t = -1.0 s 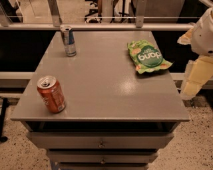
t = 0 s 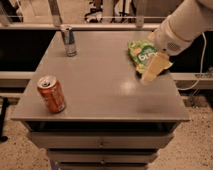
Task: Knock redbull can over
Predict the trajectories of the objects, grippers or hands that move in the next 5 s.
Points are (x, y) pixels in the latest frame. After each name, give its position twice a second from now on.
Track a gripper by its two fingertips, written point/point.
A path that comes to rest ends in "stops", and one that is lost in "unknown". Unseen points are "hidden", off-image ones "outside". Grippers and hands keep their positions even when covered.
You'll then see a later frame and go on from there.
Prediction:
blue and silver Red Bull can: (69, 41) (69, 41) (69, 41) (69, 41) (69, 41) (68, 41) (68, 41) (70, 40) (78, 34) (88, 36) (95, 42)
robot gripper: (144, 82)/(148, 39) (121, 71)/(128, 36) (98, 60)/(108, 33) (80, 52)/(91, 31) (70, 50)/(79, 33) (62, 48)/(70, 34) (56, 45)/(65, 33) (61, 40)/(65, 35) (70, 36)/(74, 31) (81, 41)/(84, 34) (90, 49)/(92, 41)

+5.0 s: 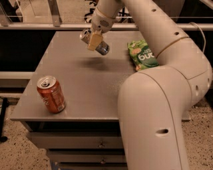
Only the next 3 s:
blue and silver Red Bull can: (95, 42) (94, 50) (94, 59) (94, 65) (95, 66) stops
robot gripper: (90, 49)/(92, 41) (90, 58)/(91, 48) (90, 68)/(90, 55) (93, 76)/(88, 58) (100, 76)/(92, 52) (112, 69)/(104, 42) (130, 56)/(126, 27)

